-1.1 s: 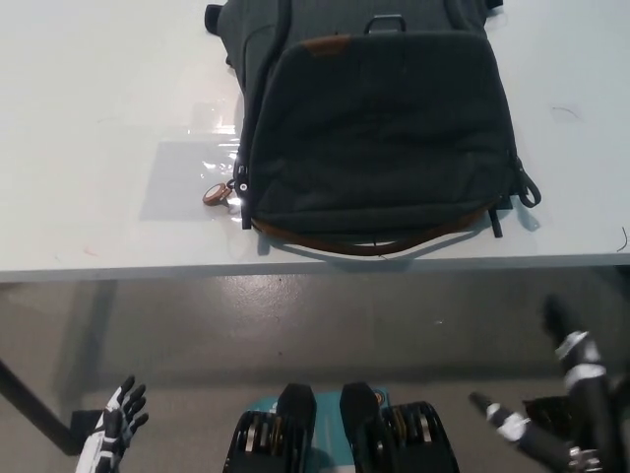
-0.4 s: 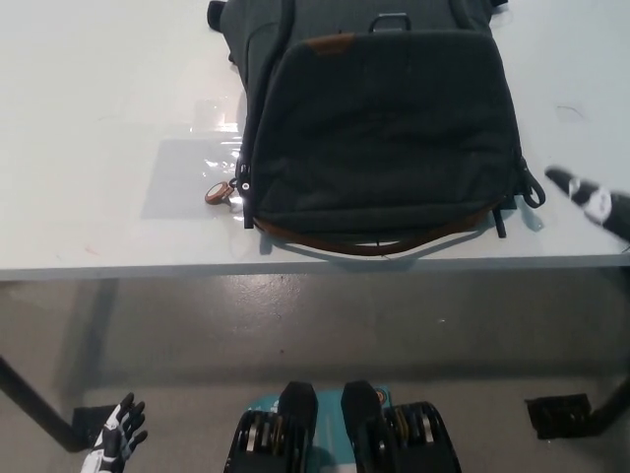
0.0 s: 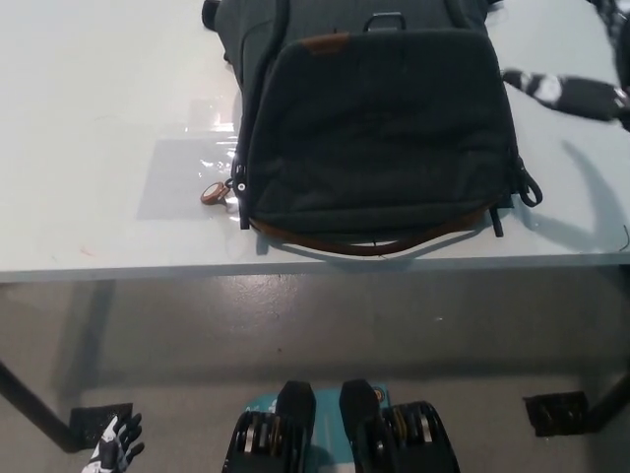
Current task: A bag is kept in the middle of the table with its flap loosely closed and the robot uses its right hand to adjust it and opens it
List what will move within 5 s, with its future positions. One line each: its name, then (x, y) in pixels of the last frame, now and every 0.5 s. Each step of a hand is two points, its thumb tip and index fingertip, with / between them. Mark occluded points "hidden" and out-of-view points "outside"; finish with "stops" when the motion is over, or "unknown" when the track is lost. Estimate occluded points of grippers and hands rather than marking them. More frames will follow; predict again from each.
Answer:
dark grey backpack with flap: (370, 120) (370, 120) (368, 120) (366, 119) (368, 119) (369, 121) (368, 136) (369, 183) stops
left robot hand: (109, 443)/(128, 412) (106, 456)/(126, 426) (105, 457)/(126, 427) (104, 457)/(125, 426) (105, 456)/(125, 424) (107, 452)/(127, 419) (108, 445)/(128, 410) (109, 432)/(128, 395) (102, 414)/(121, 376) (108, 403)/(132, 368) (114, 406)/(138, 368)
right robot hand: (504, 76)/(571, 0) (441, 79)/(489, 0) (406, 82)/(443, 11) (399, 80)/(432, 24) (407, 89)/(434, 39) (437, 158)/(447, 102) (475, 285)/(491, 155) (486, 463)/(448, 298) (467, 471)/(431, 369) (471, 463)/(439, 376) (486, 448)/(456, 367)

